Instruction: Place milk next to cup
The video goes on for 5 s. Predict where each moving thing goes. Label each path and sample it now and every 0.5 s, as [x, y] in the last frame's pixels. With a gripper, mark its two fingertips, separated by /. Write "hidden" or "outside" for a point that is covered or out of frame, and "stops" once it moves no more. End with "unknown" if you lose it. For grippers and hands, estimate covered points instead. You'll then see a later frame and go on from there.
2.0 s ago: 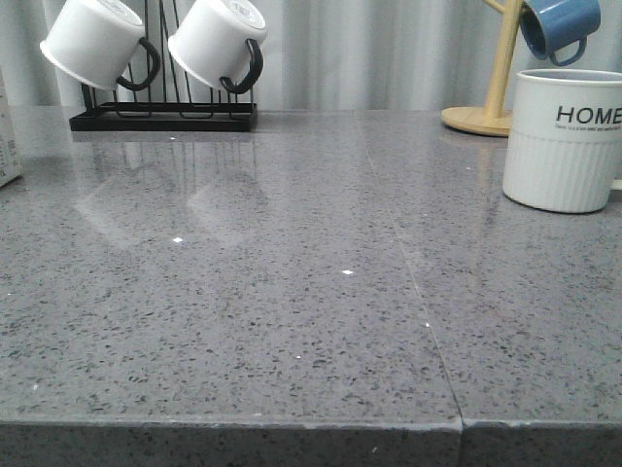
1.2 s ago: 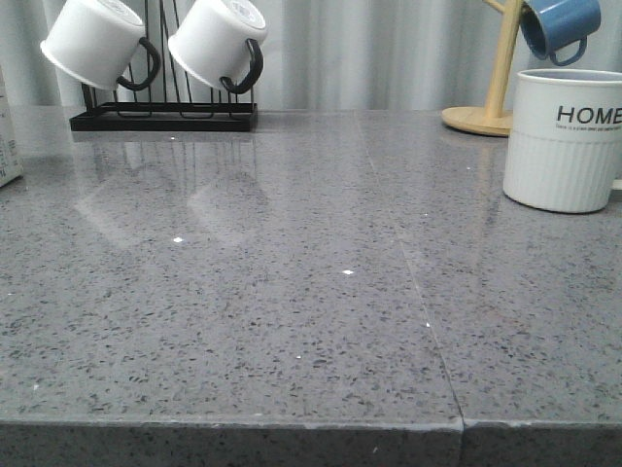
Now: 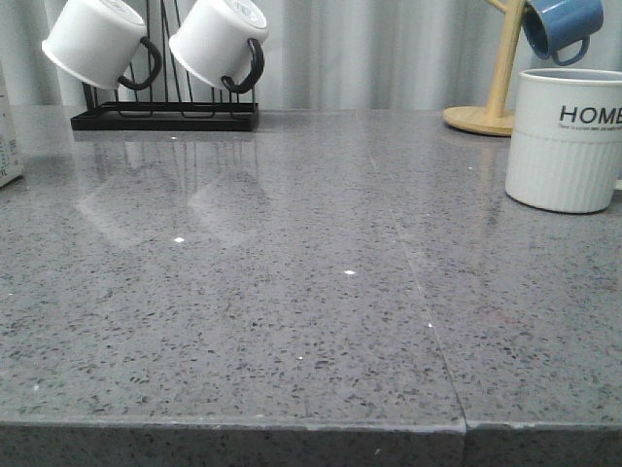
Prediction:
white HOME mug: [570, 140] [570, 140] [570, 140] [553, 131] [383, 119] [284, 128] [275, 134] [270, 135] stops
robot's right gripper: outside outside outside outside [409, 113]/[414, 112] [321, 141]/[325, 140] [310, 159]/[330, 154] [336, 167]/[368, 160] [460, 83]/[474, 81] outside outside

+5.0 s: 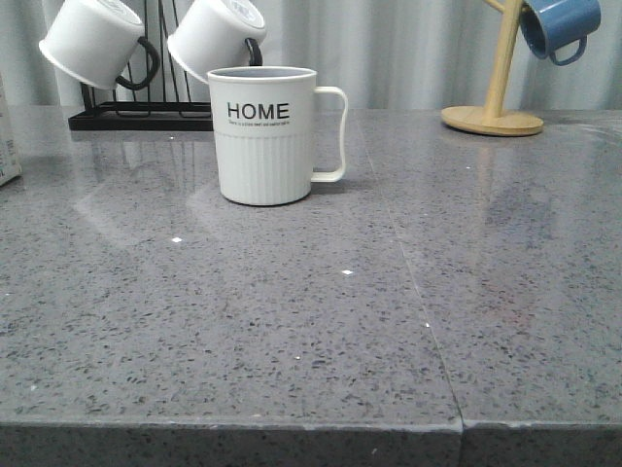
blue and white milk carton: [6, 131] [6, 131] [6, 131] [8, 126] [29, 106] [95, 100] [161, 95] [174, 93] stops
robot's left gripper: outside outside outside outside outside [110, 30]/[161, 19] [122, 47]/[193, 33] outside outside outside outside

